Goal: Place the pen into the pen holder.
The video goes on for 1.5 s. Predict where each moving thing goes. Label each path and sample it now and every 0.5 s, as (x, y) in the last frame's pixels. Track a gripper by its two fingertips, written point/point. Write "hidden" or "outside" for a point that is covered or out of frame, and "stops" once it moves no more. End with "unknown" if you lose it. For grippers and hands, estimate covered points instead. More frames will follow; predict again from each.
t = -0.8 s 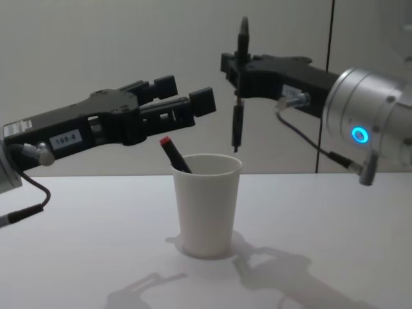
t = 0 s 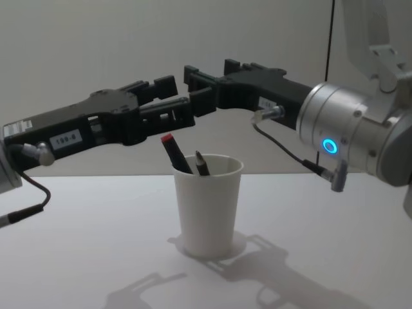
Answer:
right gripper: (190, 75)/(231, 68) (186, 71)/(237, 63) (185, 67)/(241, 59) (185, 66)/(241, 58)

